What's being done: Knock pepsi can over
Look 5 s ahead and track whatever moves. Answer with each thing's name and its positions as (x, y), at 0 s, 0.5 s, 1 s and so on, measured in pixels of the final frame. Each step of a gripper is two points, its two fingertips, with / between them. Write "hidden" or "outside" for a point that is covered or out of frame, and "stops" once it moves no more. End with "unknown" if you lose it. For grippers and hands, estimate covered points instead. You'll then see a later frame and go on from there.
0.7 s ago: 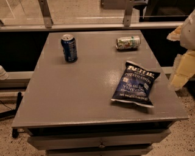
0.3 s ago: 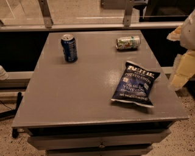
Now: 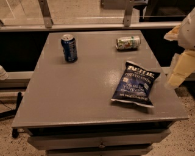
blue pepsi can: (69, 49) (69, 49) (69, 49) (69, 49) (69, 49) (69, 49) (69, 49) (69, 49) (70, 45) (71, 39) (73, 34)
robot gripper: (168, 87)/(165, 37) (134, 80)/(136, 36) (112, 73)/(120, 32) (96, 66)/(109, 27) (84, 63)/(100, 26) (74, 61)/(92, 28) (65, 59)/(84, 30) (59, 55)/(77, 32) (60, 49)/(73, 34) (62, 41)/(72, 29) (64, 37)/(73, 25)

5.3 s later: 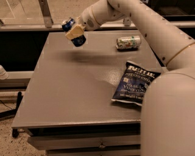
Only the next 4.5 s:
blue pepsi can: (74, 32) (81, 46) (88, 60) (90, 62) (89, 63) (85, 66) (82, 68) (81, 68) stops
robot gripper: (66, 37)/(73, 24) (75, 52)/(80, 38) (84, 67)/(87, 52) (88, 72)/(89, 56) (86, 73)/(88, 57) (83, 77)/(86, 57) (82, 83)/(85, 54) (84, 84)/(88, 51) (91, 83)/(94, 49) (98, 79)/(105, 45)

